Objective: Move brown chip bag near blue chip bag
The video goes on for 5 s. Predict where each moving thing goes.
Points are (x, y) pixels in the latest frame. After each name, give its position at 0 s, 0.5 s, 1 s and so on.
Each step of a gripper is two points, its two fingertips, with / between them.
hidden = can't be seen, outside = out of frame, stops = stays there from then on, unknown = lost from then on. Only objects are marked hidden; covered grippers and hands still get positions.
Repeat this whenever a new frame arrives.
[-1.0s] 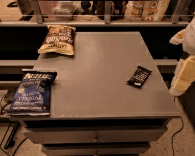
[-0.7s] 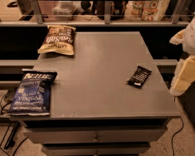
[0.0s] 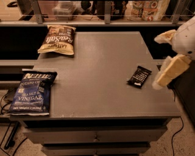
robot gripper: (156, 86)/(156, 40) (134, 81)/(137, 38) (112, 70)/(120, 33) (91, 63)/(101, 32) (88, 62)/(99, 32) (75, 57)/(92, 32) (64, 54)/(82, 31) (55, 52)/(73, 31) (49, 53)/(65, 32) (50, 52)/(64, 33) (53, 48)/(60, 37)

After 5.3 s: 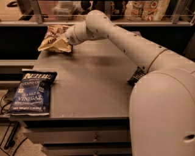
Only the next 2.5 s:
brown chip bag: (57, 39) (57, 40) (56, 42) (55, 47) (55, 52) (55, 57)
robot gripper: (55, 45)/(58, 39) (56, 39)/(59, 34) (55, 39)/(58, 34) (55, 42)/(58, 38) (55, 48)/(58, 43) (55, 54)/(58, 49)

